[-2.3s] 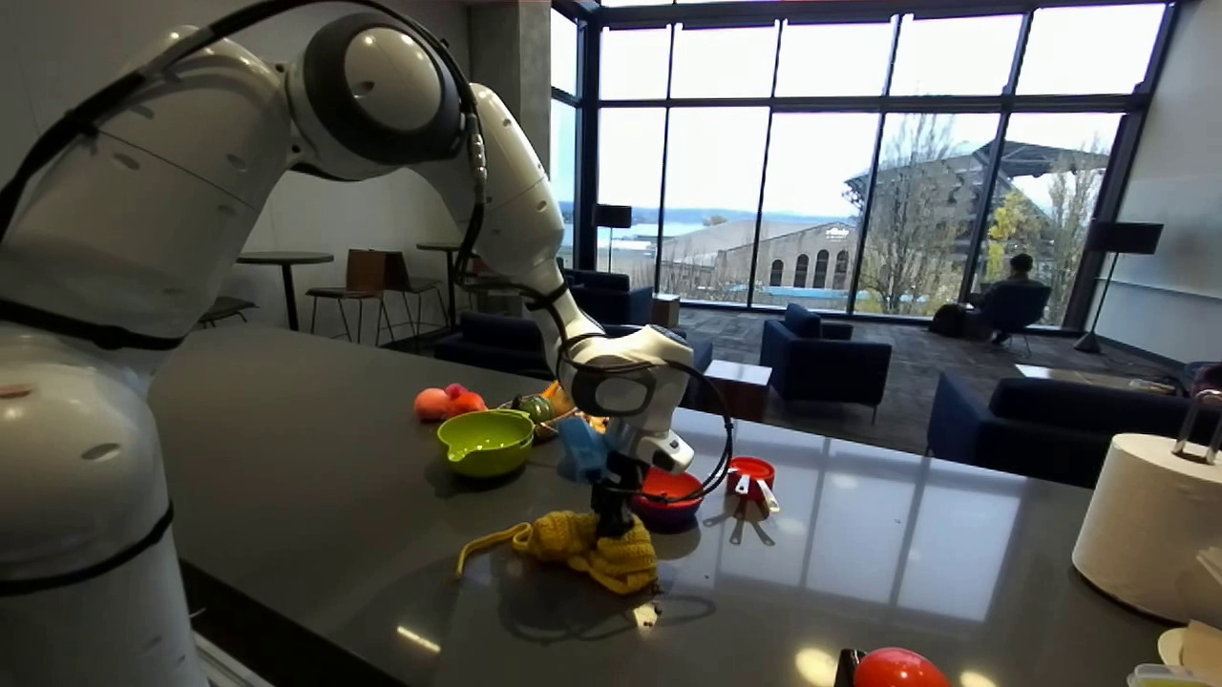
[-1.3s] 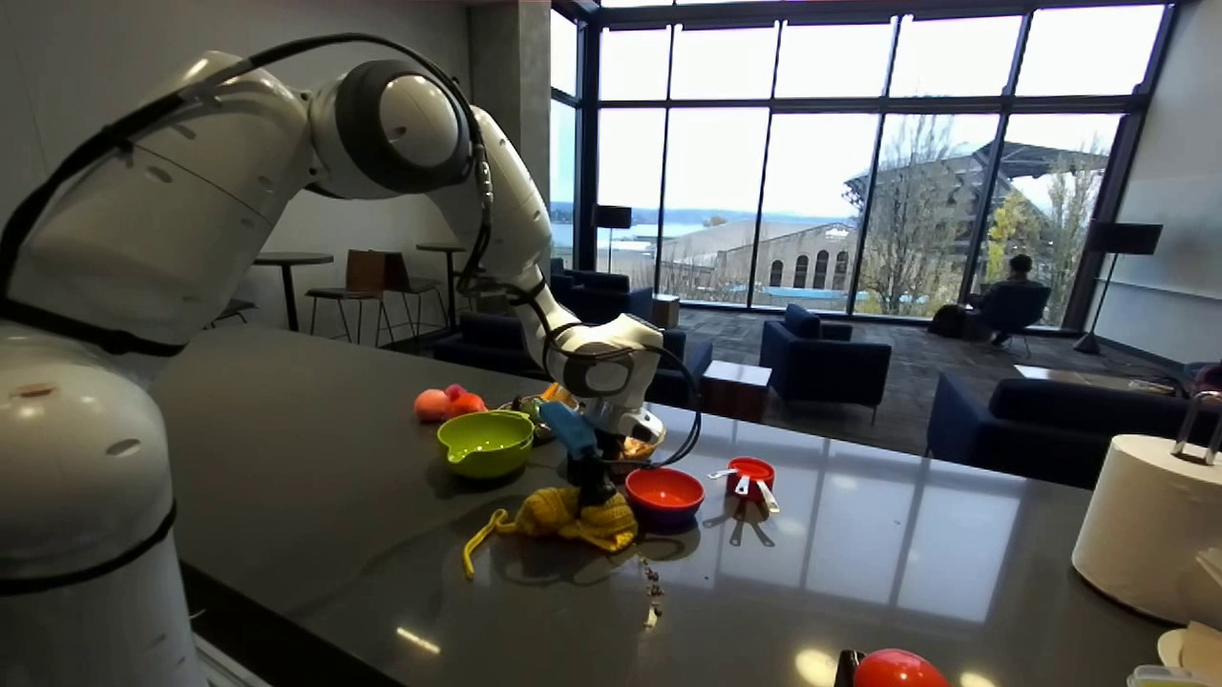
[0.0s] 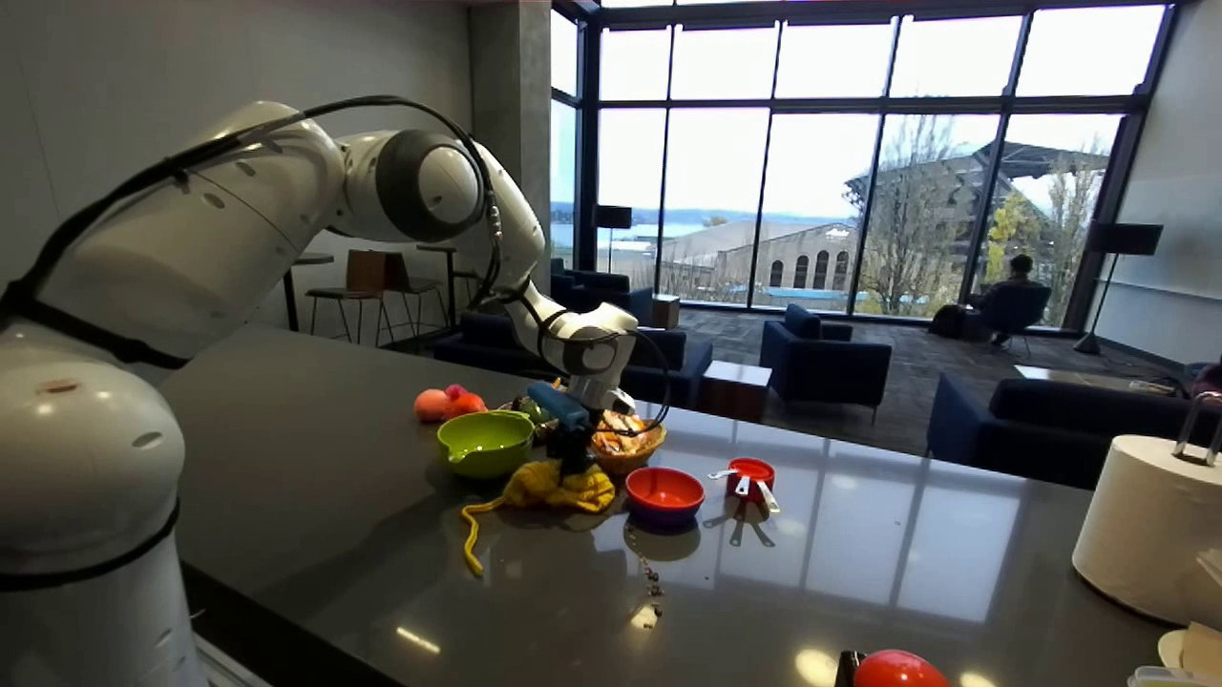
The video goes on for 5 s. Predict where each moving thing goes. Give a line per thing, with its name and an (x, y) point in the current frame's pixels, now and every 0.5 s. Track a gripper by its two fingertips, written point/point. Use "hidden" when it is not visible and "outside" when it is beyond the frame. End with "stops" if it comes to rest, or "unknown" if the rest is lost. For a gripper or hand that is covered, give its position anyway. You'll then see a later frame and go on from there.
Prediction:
yellow knitted cloth: (556, 489) (545, 508) (534, 527) (526, 547) (529, 571) (533, 595) (558, 620) (597, 631) (619, 623) (633, 591) (623, 553)
black robot gripper: (565, 481)/(573, 477) (555, 499)/(563, 495) (545, 518)/(552, 513) (537, 537)/(545, 531) (540, 562)/(548, 555) (543, 586)/(551, 579) (569, 616)/(576, 609) (609, 626)/(614, 619) (634, 615)/(640, 608) (647, 578)/(654, 572) (637, 542)/(644, 537)

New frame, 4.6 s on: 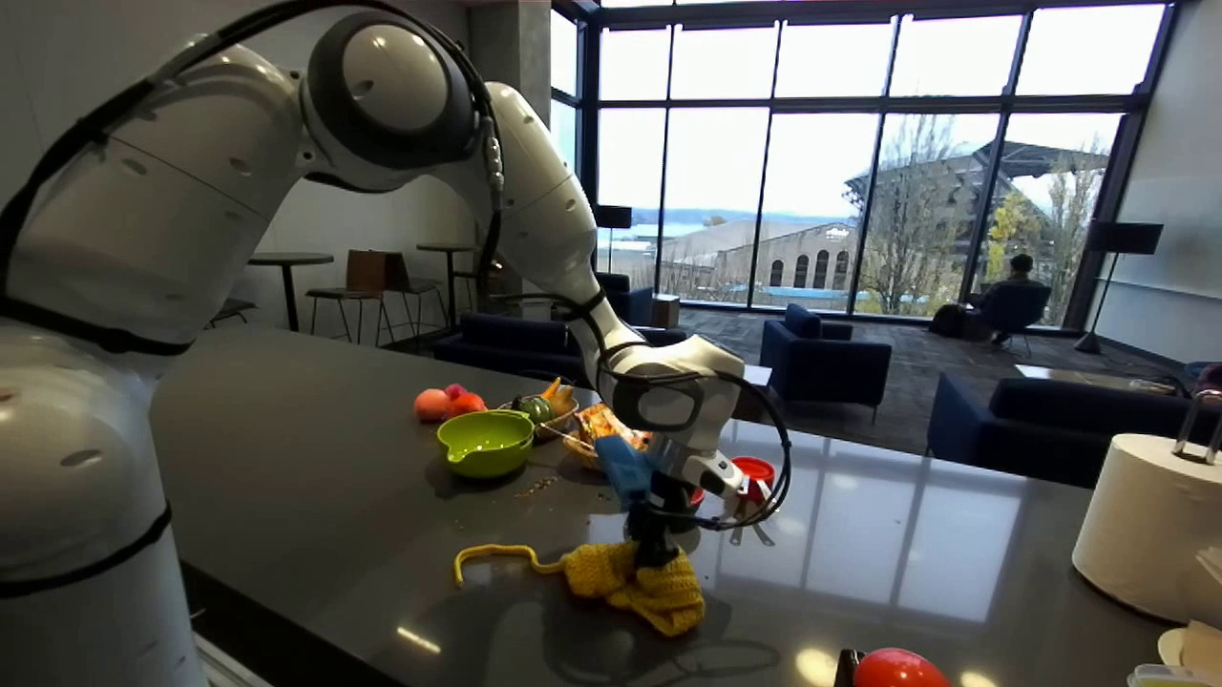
yellow knitted cloth: (636, 584) (619, 547) (598, 517) (582, 505) (565, 492) (555, 489) (544, 500) (520, 511) (485, 518) (460, 539) (467, 566)
black robot gripper: (649, 571)/(657, 565) (632, 537)/(640, 531) (609, 510)/(617, 506) (592, 497)/(600, 493) (575, 484)/(583, 481) (564, 480)/(572, 476) (552, 489)/(559, 484) (524, 498)/(532, 492) (484, 505)/(492, 499) (456, 526)/(464, 520) (471, 553)/(478, 548)

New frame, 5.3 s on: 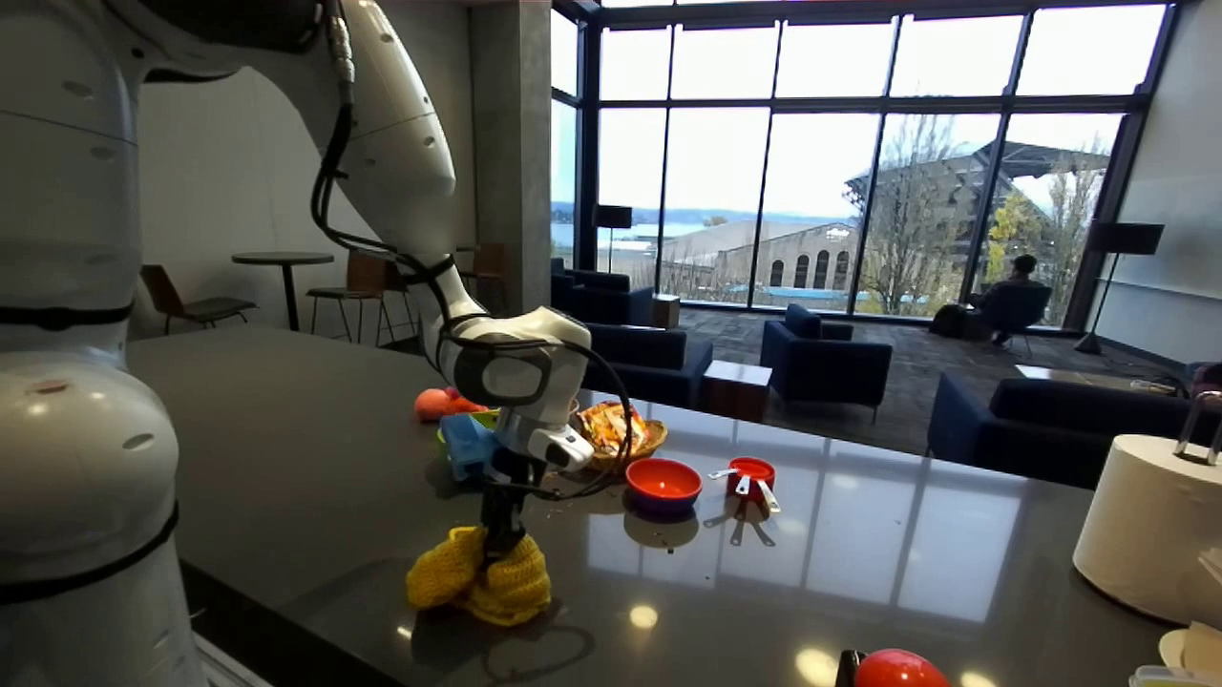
yellow knitted cloth: (479, 576) (502, 548) (481, 520) (470, 505) (481, 497) (504, 491) (530, 487) (531, 467) (526, 433) (534, 413) (546, 407)
black robot gripper: (491, 565)/(498, 559) (516, 535)/(524, 529) (496, 509)/(504, 505) (486, 495)/(494, 492) (498, 488)/(505, 484) (522, 481)/(529, 478) (544, 475)/(551, 471) (539, 452)/(547, 449) (527, 420)/(535, 416) (532, 402)/(540, 398) (544, 395)/(552, 391)

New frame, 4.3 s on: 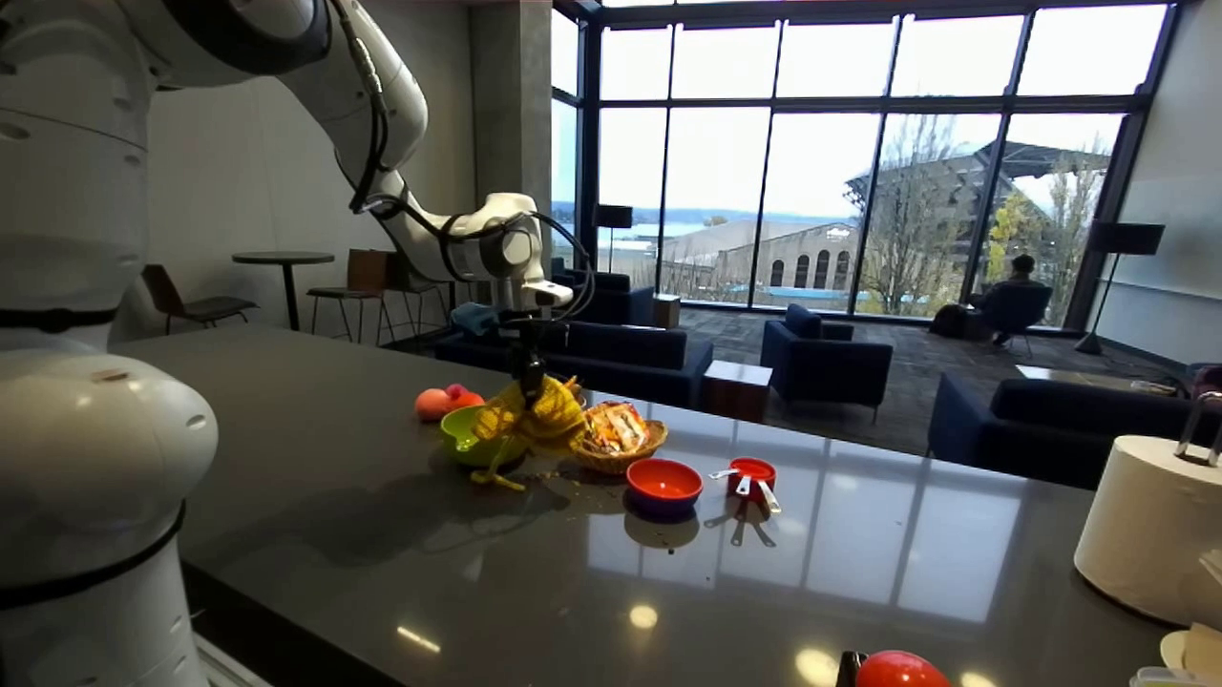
yellow knitted cloth: (529, 416) (541, 410) (552, 404) (563, 400) (566, 423) (569, 445) (586, 481) (600, 515) (606, 533) (606, 534) (588, 560)
black robot gripper: (527, 405)/(535, 401) (539, 398)/(546, 394) (550, 392)/(558, 388) (562, 387)/(569, 383) (565, 412)/(573, 407) (569, 437)/(576, 432) (585, 469)/(592, 464) (600, 502)/(608, 495) (609, 520)/(617, 512) (607, 522)/(619, 513) (575, 513)/(590, 496)

